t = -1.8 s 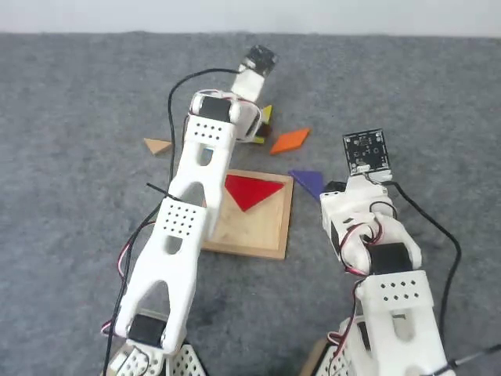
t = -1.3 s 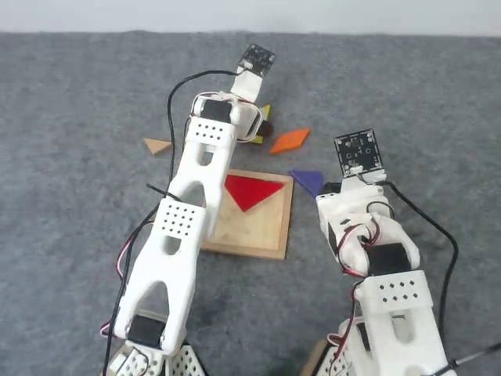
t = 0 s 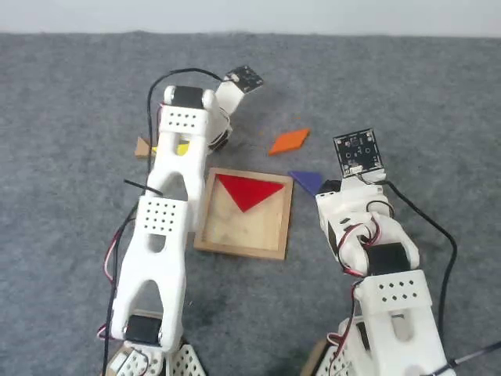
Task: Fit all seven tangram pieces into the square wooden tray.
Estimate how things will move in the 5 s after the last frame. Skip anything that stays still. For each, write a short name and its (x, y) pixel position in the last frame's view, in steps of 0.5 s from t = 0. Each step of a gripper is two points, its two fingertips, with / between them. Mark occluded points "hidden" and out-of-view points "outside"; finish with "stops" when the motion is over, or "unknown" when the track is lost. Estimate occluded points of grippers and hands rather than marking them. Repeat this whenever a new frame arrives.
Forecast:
large yellow triangle: (185, 143) (177, 162) (177, 169) (177, 170) (176, 170) (176, 169) (176, 166) (177, 163) (179, 159) (182, 153) (188, 144)
left gripper: (197, 133)/(214, 147) (179, 160)/(196, 176) (171, 169)/(191, 166) (165, 172)/(186, 156) (163, 173)/(185, 157) (162, 171)/(185, 157) (160, 168)/(183, 157) (159, 167)/(179, 158) (159, 165)/(177, 157) (165, 156)/(179, 147) (175, 141)/(187, 132)

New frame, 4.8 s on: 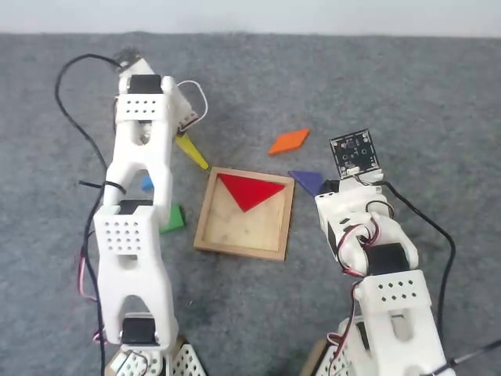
large yellow triangle: (186, 145) (194, 141) (192, 143) (190, 145) (189, 147) (182, 151) (182, 160) (211, 191) (211, 201) (212, 204) (221, 204)
left gripper: (171, 144)/(182, 134) (184, 134)/(196, 128) (184, 143)/(197, 139) (185, 153)/(198, 149) (186, 162)/(198, 160) (179, 166)/(192, 164) (179, 174)/(191, 174) (203, 199)/(215, 203) (204, 209)/(218, 212) (204, 215)/(221, 217) (204, 220)/(227, 225)

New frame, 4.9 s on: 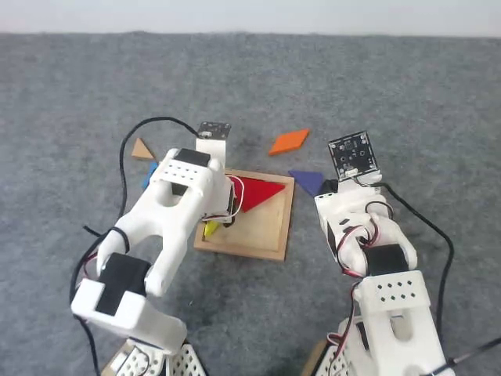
left gripper: (204, 220)/(227, 225) (204, 219)/(225, 224) (148, 187)/(169, 188) (96, 152)/(103, 151) (91, 149)/(96, 149) (95, 149)/(101, 149) (118, 153)/(124, 152) (124, 158)/(131, 158) (127, 163)/(134, 163) stops
right gripper: (329, 181)/(351, 177) (329, 181)/(351, 177) (308, 190)/(329, 183) (240, 219)/(254, 206) (230, 222)/(240, 210) (228, 229)/(238, 218) (234, 225)/(245, 213) (235, 225)/(245, 213) (235, 225)/(246, 213) (249, 221)/(261, 210) (279, 209)/(295, 202)

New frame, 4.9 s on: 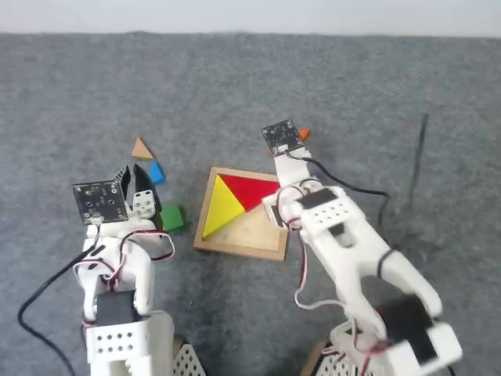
large yellow triangle: (222, 207) (222, 207) (222, 207) (220, 215) (219, 220) stops
left gripper: (127, 165)/(136, 164) (127, 165)/(136, 164) (127, 165)/(136, 164) (118, 166)/(127, 165) (112, 168)/(122, 166) (112, 175)/(122, 173) (116, 186)/(130, 185) (144, 199)/(160, 205) (148, 174)/(166, 178) (136, 157)/(155, 156) (125, 148)/(146, 143)
right gripper: (279, 210)/(295, 203) (277, 206)/(293, 200) (282, 208)/(297, 202) (279, 207)/(295, 200) (277, 206)/(292, 198) (296, 199)/(313, 192) (327, 184)/(347, 180) (290, 191)/(309, 183) (279, 193)/(298, 185) stops

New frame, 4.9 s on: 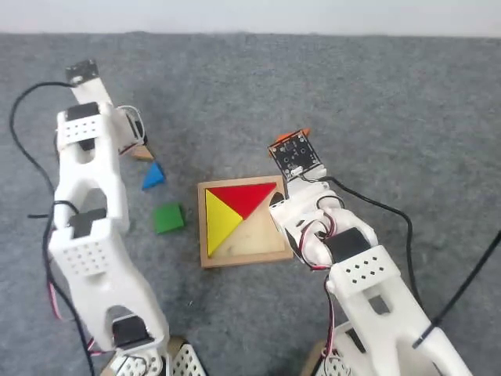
small tan triangle: (141, 150) (145, 152) (150, 153) (152, 154) (144, 154) (143, 153) (142, 154) (137, 157) (136, 160) stops
left gripper: (124, 147)/(144, 141) (132, 153)/(154, 149) (140, 158)/(164, 156) (144, 162)/(169, 160) (132, 158)/(155, 152) (128, 149)/(149, 143) (131, 161)/(153, 154) (128, 158)/(143, 151) (127, 163)/(146, 156) (128, 167)/(151, 161) (127, 167)/(146, 163)

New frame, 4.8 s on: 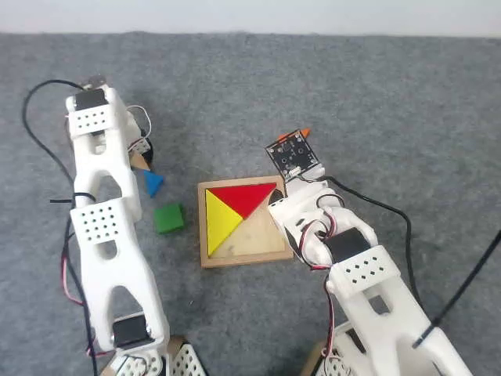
small tan triangle: (138, 161) (133, 162) (127, 163) (122, 164) hidden hidden hidden hidden hidden hidden hidden
left gripper: (128, 167)/(149, 162) (124, 168)/(142, 163) (121, 168)/(136, 164) (117, 169)/(130, 165) (138, 170)/(151, 166) (166, 177)/(177, 180) (188, 198)/(195, 207) (206, 224)/(210, 235) (208, 234)/(212, 245) (220, 240)/(223, 252) (218, 240)/(224, 260)
right gripper: (277, 190)/(296, 182) (277, 190)/(296, 182) (277, 190)/(296, 182) (277, 190)/(296, 182) (292, 184)/(311, 177) (314, 172)/(335, 167) (352, 156)/(375, 155) (359, 154)/(383, 155) (358, 154)/(381, 155) (350, 154)/(373, 154) (350, 154)/(373, 154)

